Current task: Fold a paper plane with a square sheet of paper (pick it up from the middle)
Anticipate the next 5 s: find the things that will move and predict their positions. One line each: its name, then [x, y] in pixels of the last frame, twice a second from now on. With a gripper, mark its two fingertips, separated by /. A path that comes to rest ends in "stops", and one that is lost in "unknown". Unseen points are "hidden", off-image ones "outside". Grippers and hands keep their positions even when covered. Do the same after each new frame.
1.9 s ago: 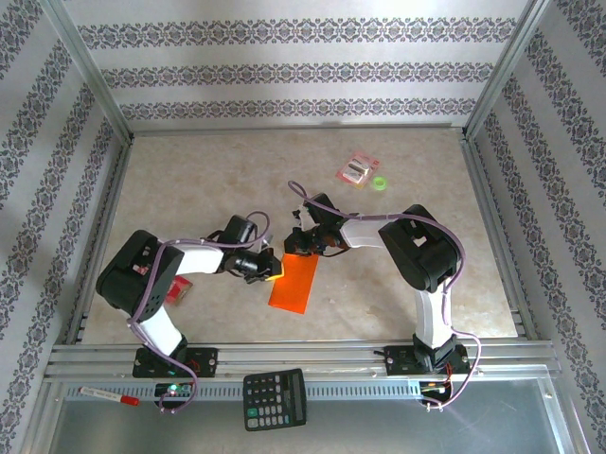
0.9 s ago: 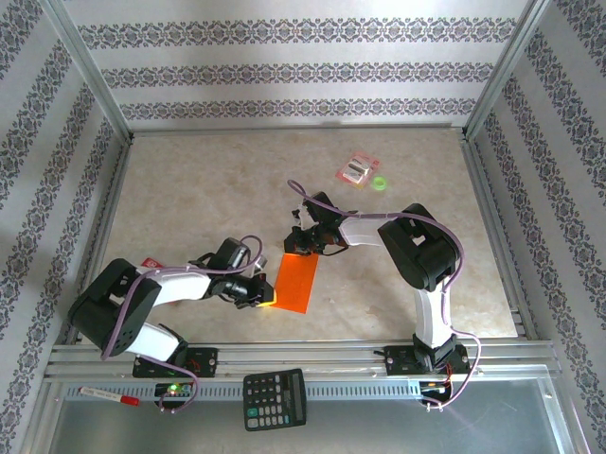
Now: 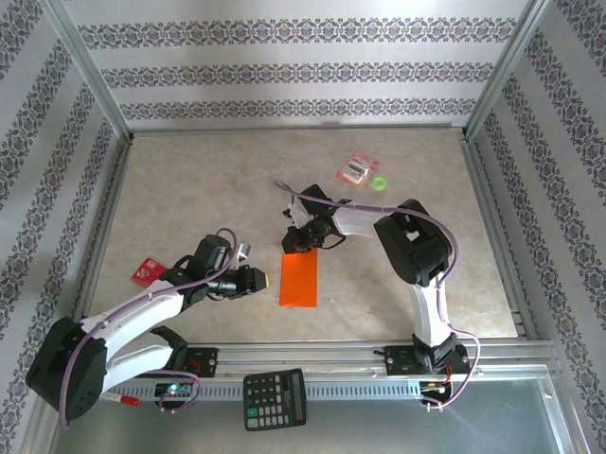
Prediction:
orange folded paper sheet: [299, 274] [300, 270] [300, 266] [300, 262] stops
robot's left gripper: [263, 286]/[268, 284] [283, 265]/[284, 265] [290, 258]/[290, 258] [291, 249]/[293, 248] [289, 262]/[289, 262] stops
robot's right gripper: [285, 252]/[285, 252] [306, 247]/[313, 247] [322, 262]/[333, 261] [315, 279]/[329, 278] [314, 282]/[319, 282] [312, 285]/[315, 285] [307, 283]/[312, 283] [305, 281]/[311, 282] [306, 280]/[313, 280] [311, 288]/[315, 288] [305, 284]/[310, 284]

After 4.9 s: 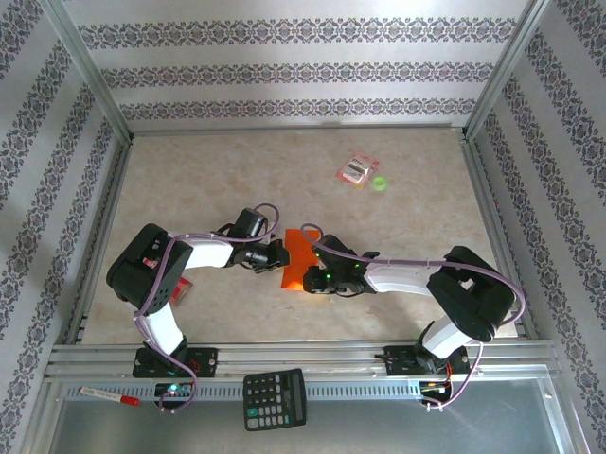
robot's left gripper: [290, 264]/[290, 264] [290, 264]/[290, 264] [290, 264]/[290, 264] [291, 264]/[291, 264] [291, 264]/[291, 264] [291, 265]/[291, 265] [291, 264]/[291, 264] [293, 265]/[293, 265] [287, 261]/[298, 260] [306, 280]/[324, 298] [313, 279]/[319, 285]
robot's right gripper: [306, 285]/[311, 286] [302, 280]/[308, 280] [299, 276]/[306, 276] [300, 275]/[309, 276] [302, 275]/[314, 276] [304, 274]/[316, 275] [307, 267]/[318, 269] [313, 256]/[315, 257] stops

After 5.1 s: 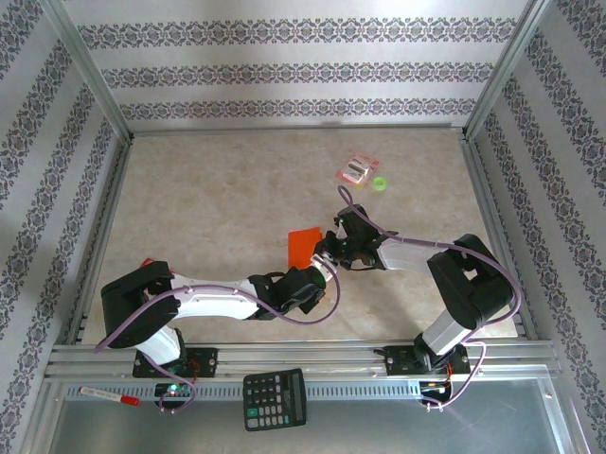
robot's left gripper: [315, 281]/[317, 283] [314, 284]/[314, 284] [318, 285]/[318, 285] [318, 285]/[318, 285] [320, 286]/[320, 286] [318, 285]/[318, 285] [312, 281]/[312, 281] [306, 275]/[306, 275] [304, 272]/[304, 273] stops
robot's right gripper: [314, 255]/[314, 255] [321, 246]/[336, 254] [344, 240]/[376, 244] [340, 246]/[358, 248] [321, 247]/[321, 247] [318, 254]/[318, 254] stops

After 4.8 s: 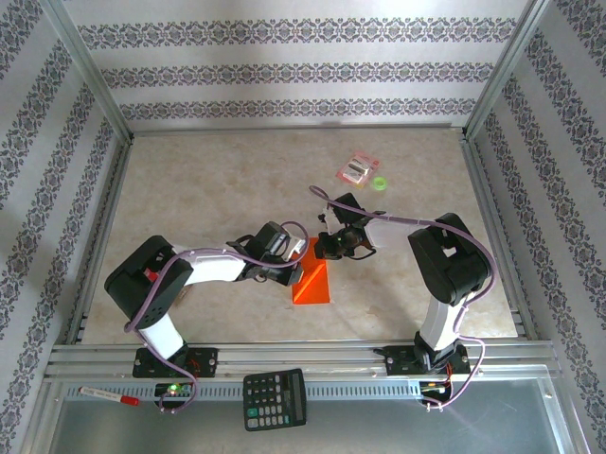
robot's right gripper: [316, 256]/[316, 256] [316, 256]/[316, 256] [316, 256]/[316, 256] [316, 256]/[316, 256] [316, 256]/[316, 256] [316, 256]/[316, 256] [316, 256]/[316, 256] [317, 255]/[319, 255] [318, 264]/[318, 264] [292, 287]/[292, 287] [290, 292]/[290, 292]

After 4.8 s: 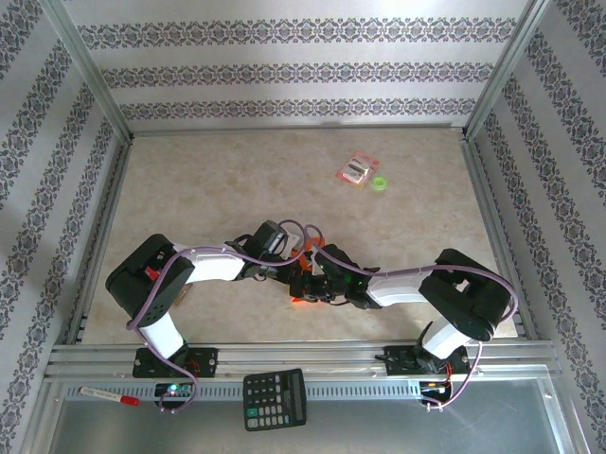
robot's right gripper: [288, 291]/[288, 291] [293, 296]/[293, 296] [293, 296]/[293, 296] [292, 304]/[292, 304] [296, 291]/[296, 291] [299, 292]/[299, 292] [300, 289]/[300, 289] [304, 287]/[304, 287] [307, 284]/[307, 284] [309, 284]/[309, 284] [313, 274]/[313, 274]

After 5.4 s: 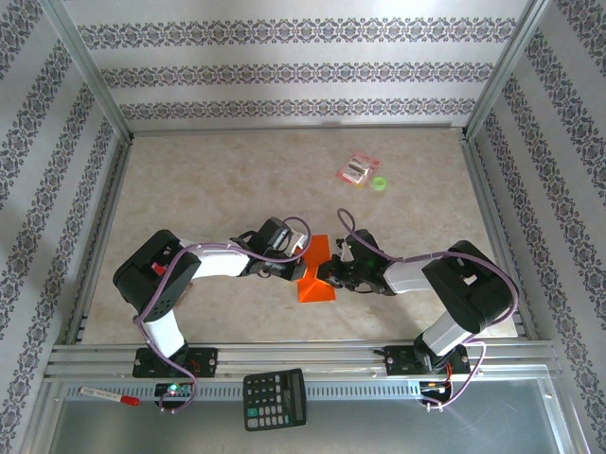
robot's left gripper: [304, 272]/[304, 272] [304, 272]/[304, 272] [302, 270]/[305, 271] [299, 270]/[303, 271] [307, 295]/[307, 296] [305, 296]/[306, 296] [305, 298]/[305, 298] [306, 294]/[306, 294] [308, 288]/[308, 288] stops

